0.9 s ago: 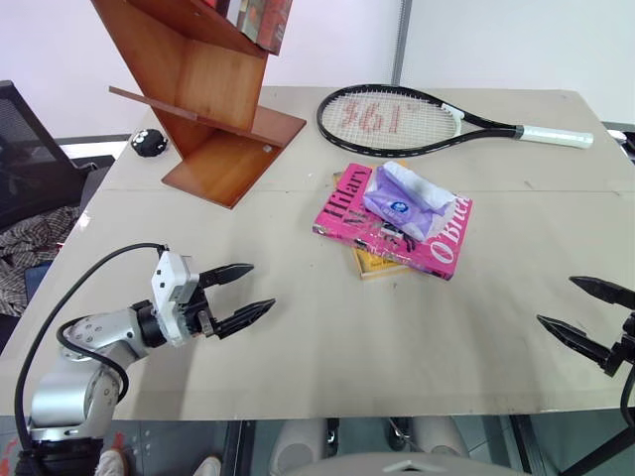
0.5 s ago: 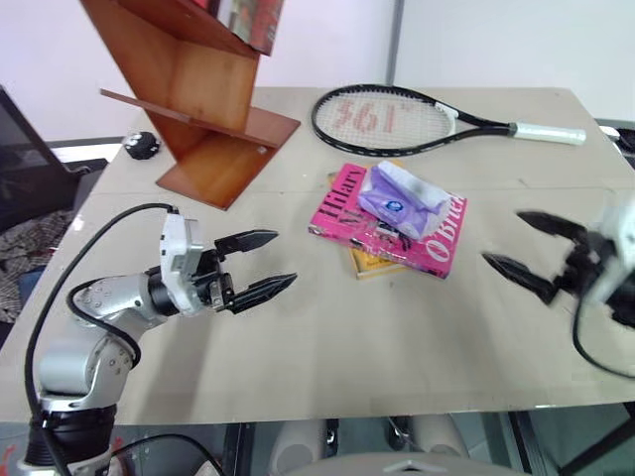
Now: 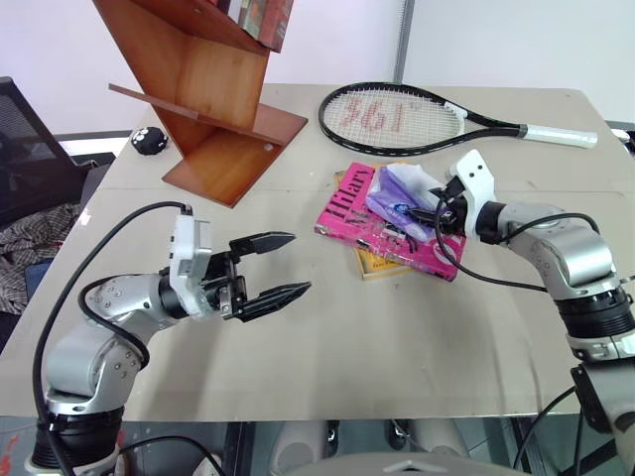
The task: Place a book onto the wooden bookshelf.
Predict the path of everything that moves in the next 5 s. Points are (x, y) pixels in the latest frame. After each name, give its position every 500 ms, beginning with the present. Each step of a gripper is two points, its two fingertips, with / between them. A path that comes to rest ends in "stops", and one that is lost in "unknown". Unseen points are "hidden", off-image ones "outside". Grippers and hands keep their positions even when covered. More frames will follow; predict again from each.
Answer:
purple and white wipes pack: (410, 201) (490, 182) (602, 237) (598, 265) (603, 260) stops
pink hardcover book: (394, 218) (394, 218) (394, 218) (394, 218) (394, 218) (394, 218) (368, 210) (358, 209) (360, 209) (366, 208) (361, 180)
left gripper: (296, 236)/(312, 284) (309, 224)/(321, 279) (375, 221)/(387, 287) (333, 247)/(350, 308) (307, 243)/(325, 293) (293, 242)/(310, 286) (291, 252)/(309, 297) (276, 248)/(299, 272) (322, 227)/(321, 241) (335, 197)/(331, 213) (327, 173)/(324, 191)
right gripper: (429, 190)/(408, 211) (510, 178)/(507, 184) (602, 230)/(594, 241) (542, 209)/(525, 218) (493, 225)/(486, 232) (464, 234)/(462, 240) (434, 225)/(432, 230) (463, 238)/(448, 264) (484, 241)/(462, 293) (498, 251)/(471, 306) (497, 243)/(467, 298)

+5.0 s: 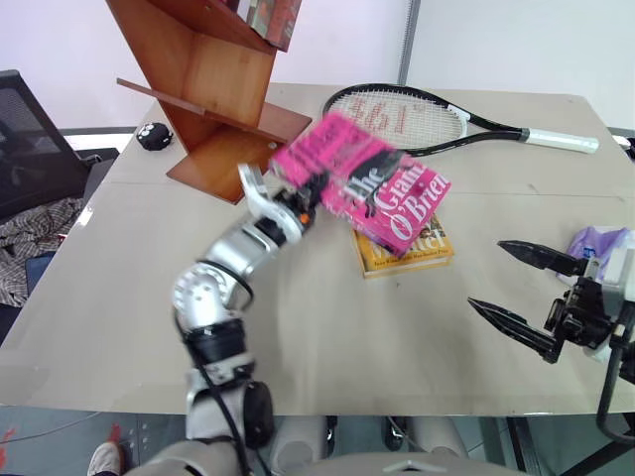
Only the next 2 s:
pink hardcover book: (361, 180) (296, 67) (186, 68) (215, 90) (207, 109)
left gripper: (327, 173)/(324, 191) (246, 58)/(254, 95) (141, 44)/(144, 69) (181, 63)/(184, 94) (167, 54)/(182, 108)
right gripper: (497, 243)/(467, 298) (471, 225)/(450, 281) (460, 193)/(438, 252) (477, 161)/(440, 227) (494, 144)/(451, 213)

